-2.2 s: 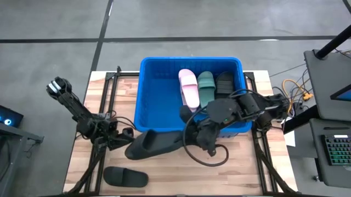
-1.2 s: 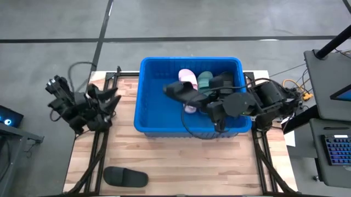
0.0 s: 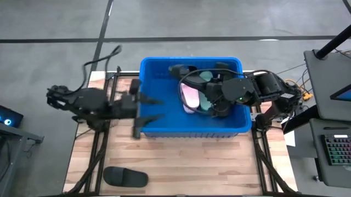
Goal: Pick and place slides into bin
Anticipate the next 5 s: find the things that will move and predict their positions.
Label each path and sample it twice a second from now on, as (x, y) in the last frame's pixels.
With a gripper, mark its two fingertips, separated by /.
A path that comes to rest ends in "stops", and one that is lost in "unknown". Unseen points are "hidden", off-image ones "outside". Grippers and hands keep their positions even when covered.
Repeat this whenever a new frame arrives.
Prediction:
black slide sandal: (189, 77) (190, 79) (190, 83) (189, 85) (188, 86) (187, 86) (186, 84) (184, 82) (178, 79) (175, 83) (174, 89)
robot's left gripper: (163, 102)/(163, 112) (164, 72)/(166, 78) (171, 75)/(174, 82) (176, 77)/(178, 84) (179, 73)/(182, 80) (178, 70)/(181, 75) (178, 70)/(180, 74) (179, 71)/(179, 71) (173, 62)/(173, 62) (175, 73)/(175, 73) (173, 76)/(173, 76)
robot's right gripper: (198, 87)/(198, 85) (200, 87)/(200, 85) (196, 94)/(196, 92) (194, 96)/(193, 95) (193, 96)/(193, 95) (193, 97)/(192, 95) (191, 95)/(190, 94) (191, 94)/(190, 92) (201, 94)/(201, 85) (222, 81)/(225, 72) (232, 76)/(236, 67)

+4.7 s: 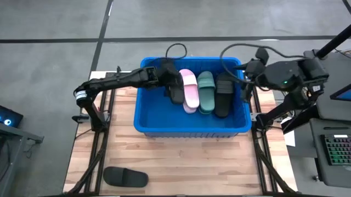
black slide sandal: (175, 87) (173, 89) (173, 91) (172, 92) (172, 94) stops
robot's left gripper: (176, 76)/(176, 76) (174, 78)/(174, 78) (170, 81)/(170, 81) (170, 85)/(170, 85) (174, 88)/(174, 88) (173, 91)/(173, 91) (172, 87)/(172, 87) (172, 89)/(172, 89) (172, 85)/(173, 90) (169, 87)/(171, 95) (166, 79)/(170, 85)
robot's right gripper: (229, 77)/(232, 69) (233, 75)/(236, 66) (236, 73)/(239, 63) (238, 72)/(241, 62) (238, 71)/(242, 61) (238, 71)/(242, 61) (238, 71)/(242, 61) (238, 70)/(242, 61) (238, 70)/(242, 61) (238, 70)/(242, 61) (238, 66)/(243, 56)

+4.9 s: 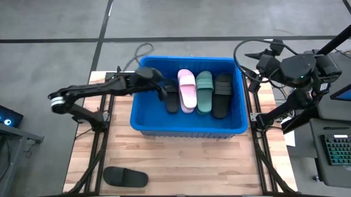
robot's left gripper: (167, 79)/(171, 85) (162, 95)/(162, 97) (155, 121)/(153, 121) (148, 152)/(149, 151) (155, 165)/(158, 164) (170, 159)/(174, 164) (161, 117)/(168, 128) (139, 128)/(145, 137) (138, 161)/(135, 168) (169, 138)/(165, 148) (140, 123)/(140, 129)
robot's right gripper: (239, 65)/(244, 56) (235, 67)/(239, 58) (231, 72)/(236, 63) (226, 80)/(230, 71) (227, 73)/(231, 64) stops

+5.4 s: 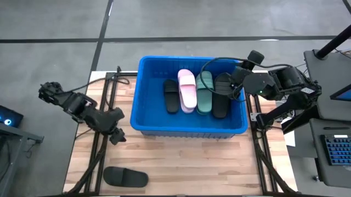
black slide sandal: (126, 177) (126, 177) (126, 177) (126, 177) (126, 177) (126, 177) (126, 177) (126, 177) (126, 177) (145, 166) (165, 128)
robot's left gripper: (122, 137)/(126, 141) (115, 171)/(121, 173) (119, 179)/(126, 180) (116, 175)/(124, 176) (119, 182)/(127, 183) (116, 177)/(125, 178) (114, 173)/(121, 174) (114, 174)/(121, 175) (121, 174)/(122, 174) (145, 161)/(145, 161) (163, 113)/(163, 113)
robot's right gripper: (225, 72)/(230, 64) (225, 72)/(230, 64) (225, 72)/(229, 63) (225, 72)/(229, 64) (225, 72)/(229, 64) (225, 72)/(229, 64) (225, 72)/(229, 64) (225, 72)/(229, 64) (225, 72)/(229, 63) (227, 69)/(231, 60) (231, 61)/(236, 53)

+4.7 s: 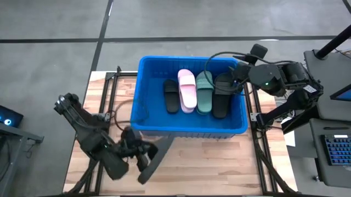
black slide sandal: (157, 158) (171, 107) (172, 85) (170, 82) (171, 84) (171, 87) (171, 88) stops
robot's left gripper: (155, 145)/(155, 145) (165, 91)/(165, 91) (166, 71)/(166, 71) (163, 69)/(163, 69) (166, 78)/(166, 78) (173, 79)/(173, 79) (174, 83)/(175, 84) (173, 79)/(176, 87) (174, 79)/(177, 88) (189, 76)/(188, 83) (168, 75)/(168, 76)
robot's right gripper: (228, 66)/(232, 57) (233, 59)/(239, 50) (236, 56)/(242, 47) (236, 55)/(243, 46) (237, 54)/(244, 46) (241, 53)/(248, 44) stops

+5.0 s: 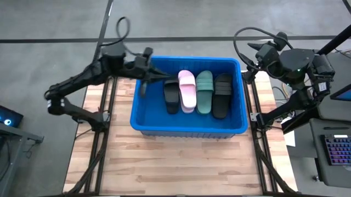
robot's left gripper: (168, 75)/(168, 76) (139, 78)/(139, 78) (128, 91)/(128, 91) (129, 90)/(129, 90) (131, 90)/(131, 90) (130, 90)/(130, 90) (130, 91)/(130, 91) (131, 92)/(131, 92) (132, 95)/(132, 95) (136, 101)/(136, 101) (140, 103)/(140, 103)
robot's right gripper: (240, 53)/(247, 45) (237, 54)/(244, 46) (236, 54)/(243, 46) (235, 54)/(242, 46) (214, 68)/(218, 60) (189, 82)/(188, 74) (221, 82)/(221, 80) (237, 95)/(237, 95) (230, 103)/(230, 103) (228, 103)/(228, 103) (227, 104)/(227, 104)

